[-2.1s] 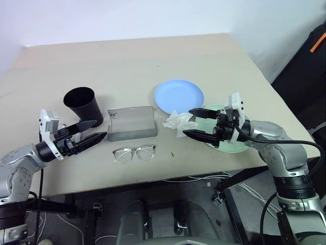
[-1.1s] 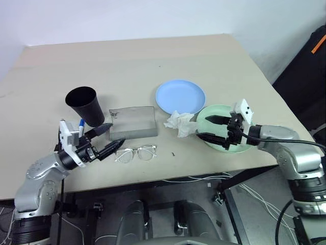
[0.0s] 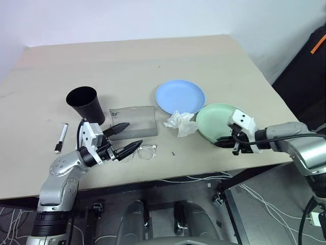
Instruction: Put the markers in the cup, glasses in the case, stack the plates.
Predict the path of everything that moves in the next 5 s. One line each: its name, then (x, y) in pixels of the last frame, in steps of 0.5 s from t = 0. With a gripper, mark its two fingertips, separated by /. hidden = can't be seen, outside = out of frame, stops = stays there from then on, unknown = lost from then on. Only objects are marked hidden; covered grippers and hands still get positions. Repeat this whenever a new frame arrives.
green plate: (224, 126) (219, 103) (211, 76) (177, 87) (178, 96) (177, 95) stops
crumpled white tissue: (181, 124) (181, 124) (181, 124) (181, 124) (181, 124) (181, 127) (181, 123) (181, 119) (178, 113) (174, 105) (178, 88)
left gripper: (129, 124)/(143, 140) (130, 123)/(143, 140) (129, 121)/(143, 137) (125, 121)/(139, 137) (117, 121)/(132, 136) (116, 121)/(132, 135) (115, 121)/(130, 135) (113, 120)/(128, 134) (114, 119)/(129, 133) (115, 120)/(130, 134) (111, 120)/(127, 134)
right gripper: (216, 139)/(214, 143) (213, 115)/(210, 119) (206, 87)/(202, 92) (171, 96)/(169, 100) (172, 108)/(170, 113) (173, 106)/(168, 120) (176, 109)/(170, 126) (179, 113)/(173, 131) (180, 112)/(174, 125) (182, 105)/(176, 110) (180, 86)/(175, 90)

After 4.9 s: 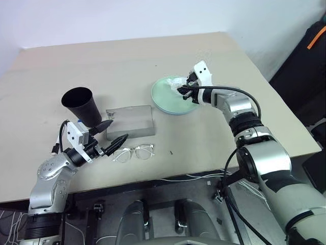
green plate: (175, 95) (175, 95) (175, 95) (175, 95) (172, 94) (171, 93) stops
crumpled white tissue: (179, 86) (177, 96) (177, 97) (177, 96) (176, 96) stops
clear-framed glasses: (132, 153) (132, 153) (132, 153) (132, 153) (130, 155) (129, 156) (130, 155) (127, 139) (121, 110) (123, 128) (123, 131)
blue-capped marker: (76, 137) (76, 137) (76, 137) (76, 137) (71, 140) (70, 140) stops
black-capped marker: (58, 140) hidden (58, 140) (58, 140) (53, 143) (51, 144) stops
left gripper: (113, 120)/(128, 135) (103, 120)/(120, 133) (88, 124)/(105, 136) (76, 145)/(90, 160) (80, 148)/(93, 166) (84, 147)/(97, 165) (85, 147)/(98, 165) (84, 149)/(97, 166) (81, 150)/(96, 166) (80, 154)/(94, 170) (80, 154)/(95, 170)
right gripper: (181, 87)/(177, 89) (177, 81)/(167, 91) (147, 111)/(144, 125) (128, 132)/(126, 147) (129, 143)/(126, 157) (129, 148)/(127, 159) (128, 151)/(127, 156) (124, 133)/(123, 137) (119, 107)/(118, 110) (121, 128)/(121, 131) (121, 127)/(121, 135)

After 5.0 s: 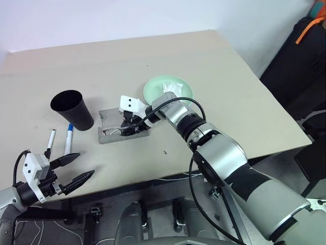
grey glasses case: (124, 125) (122, 125) (122, 125) (122, 125) (122, 125) (122, 125) (122, 125) (121, 131) (122, 133) (123, 132) (125, 131)
left gripper: (80, 154)/(95, 170) (81, 153)/(96, 170) (83, 150)/(97, 166) (83, 153)/(96, 170) (82, 154)/(96, 171) (82, 154)/(96, 171) (82, 154)/(96, 170) (83, 151)/(97, 168) (78, 149)/(93, 165) (70, 140)/(87, 153) (59, 132)/(79, 140)
right gripper: (121, 127)/(121, 135) (113, 100)/(106, 113) (130, 95)/(129, 97) (134, 103)/(133, 105) (136, 104)/(129, 110) (138, 101)/(129, 108) (140, 104)/(133, 114) (131, 114)/(126, 122) (131, 122)/(127, 130) (146, 119)/(141, 129) (171, 114)/(163, 126)

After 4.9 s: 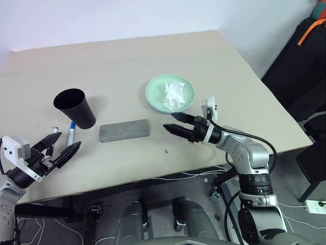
blue-capped marker: (72, 140) (72, 140) (72, 140) (75, 137) (76, 137) (70, 134) (56, 86) (49, 63) (53, 62) (61, 72) (65, 79)
left gripper: (62, 133)/(80, 142) (47, 130)/(71, 132) (52, 135)/(78, 138) (61, 135)/(88, 137) (68, 136)/(85, 136) (66, 132)/(71, 133) (51, 87)/(59, 86) (45, 65)/(54, 64) (49, 63)/(58, 62) (58, 73)/(65, 73) (62, 80)/(69, 79)
right gripper: (171, 114)/(163, 125) (172, 116)/(162, 132) (172, 115)/(161, 130) (172, 115)/(161, 130) (174, 117)/(162, 131) (176, 116)/(164, 131) (176, 113)/(164, 128) (177, 112)/(165, 128) (179, 112)/(168, 128) (181, 112)/(169, 128) (182, 112)/(170, 128)

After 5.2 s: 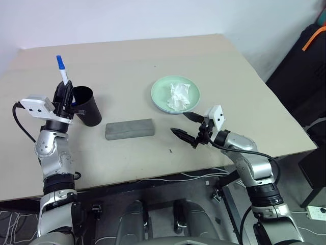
blue-capped marker: (66, 80) (80, 96) (88, 106) stops
black-capped marker: hidden hidden hidden (54, 140) (54, 140) (54, 140) (54, 140) (54, 140) (46, 128) (35, 112) (35, 80)
left gripper: (63, 81)/(70, 80) (60, 80)/(78, 81) (35, 81)/(64, 81) (10, 93)/(43, 91) (29, 134)/(57, 129) (38, 136)/(66, 133) (44, 135)/(71, 133) (49, 134)/(76, 133) (43, 122)/(60, 121) (32, 107)/(41, 106) (30, 76)/(37, 75)
right gripper: (182, 113)/(171, 128) (183, 113)/(171, 128) (182, 111)/(170, 127) (179, 110)/(169, 126) (178, 113)/(171, 132) (180, 102)/(172, 124) (182, 102)/(174, 124) (185, 103)/(176, 125) (183, 103)/(174, 125) (182, 103)/(173, 126) (180, 104)/(172, 127)

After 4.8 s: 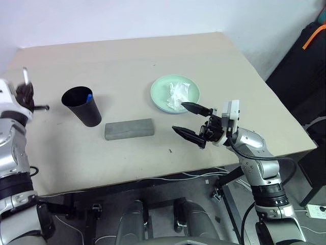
black-capped marker: (29, 88) (45, 69) (59, 63) (58, 70) (60, 72) (63, 75) (67, 77) (69, 79) (87, 106) (87, 106) hidden
left gripper: (22, 85)/(30, 83) (40, 63)/(47, 62) (55, 57)/(61, 57) (53, 64)/(59, 63) (56, 66)/(61, 65) (58, 68)/(64, 67) (63, 71)/(69, 70) (65, 72)/(70, 71) (59, 70)/(78, 73) (41, 66)/(66, 70) (47, 97)/(66, 107)

